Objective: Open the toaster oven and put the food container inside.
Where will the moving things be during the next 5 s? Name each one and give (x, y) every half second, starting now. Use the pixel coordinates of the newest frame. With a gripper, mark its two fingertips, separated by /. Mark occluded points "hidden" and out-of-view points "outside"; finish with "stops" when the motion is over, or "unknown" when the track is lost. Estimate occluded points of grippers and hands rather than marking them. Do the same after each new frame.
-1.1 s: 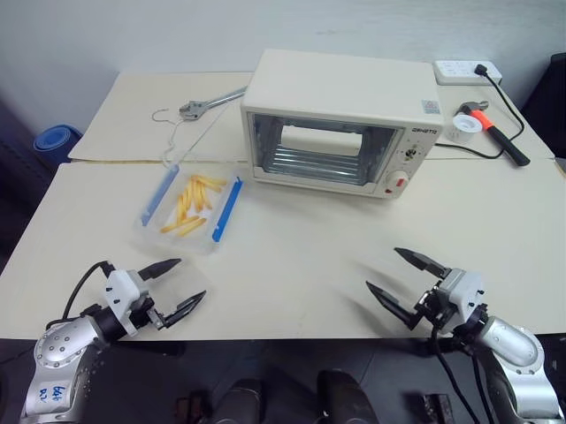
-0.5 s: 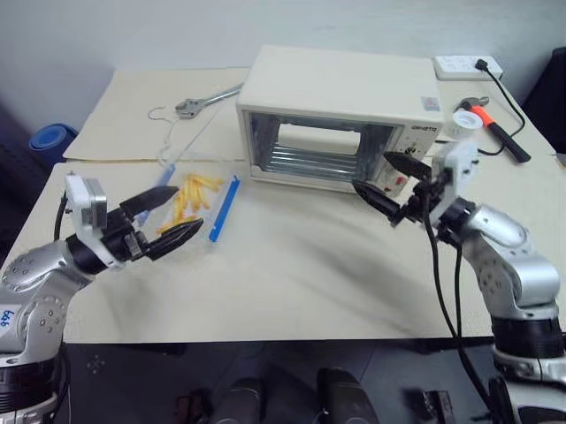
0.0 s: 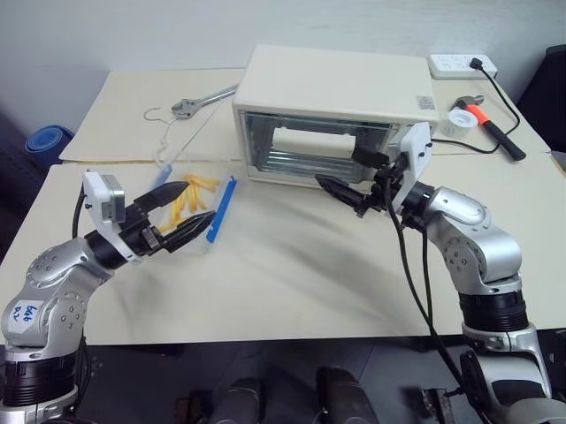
clear food container with blue clips and fries: (187, 205) (187, 205) (187, 205) (187, 205) (187, 205) (187, 205) (188, 208) (184, 212) (185, 204) (267, 188) (303, 189)
glass toaster oven door with white handle: (315, 151) (301, 191) (301, 204) (303, 216) stops
left gripper: (188, 184)/(216, 212) (200, 151)/(215, 162) (259, 181)/(263, 185) (250, 220)/(255, 226) (180, 216)/(201, 240) (104, 255)/(140, 253) (129, 236)/(151, 231) (151, 221)/(154, 225) (141, 202)/(144, 207) (225, 168)/(228, 173) (247, 164)/(252, 172)
right gripper: (350, 150)/(315, 176) (331, 210)/(313, 251) (348, 230)/(332, 273) (397, 246)/(375, 286) (379, 212)/(361, 255) (353, 218)/(340, 270) (348, 218)/(333, 269) (346, 217)/(329, 266) (350, 215)/(330, 262) (366, 226)/(342, 269) (371, 240)/(349, 277)

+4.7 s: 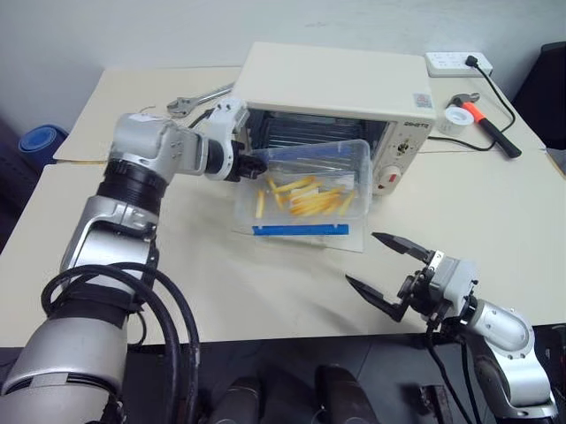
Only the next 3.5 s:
clear food container with blue clips and fries: (303, 185) (302, 191) (308, 194) (315, 175) (310, 143) (308, 144) stops
glass toaster oven door with white handle: (303, 216) (303, 216) (303, 216) (303, 216) (304, 211) (306, 186) (308, 161) (309, 146)
left gripper: (264, 163)/(267, 168) (236, 164)/(242, 174) (241, 190)/(245, 199) (277, 201)/(279, 205) (280, 159)/(283, 165) (241, 172)/(252, 188) (202, 184)/(222, 211) (171, 213)/(195, 247)
right gripper: (371, 233)/(345, 276) (371, 245)/(351, 278) (359, 246)/(349, 263) (337, 211)/(335, 214) (333, 169)/(330, 173) (351, 155)/(347, 162) (369, 140)/(365, 150) (375, 181)/(366, 198)

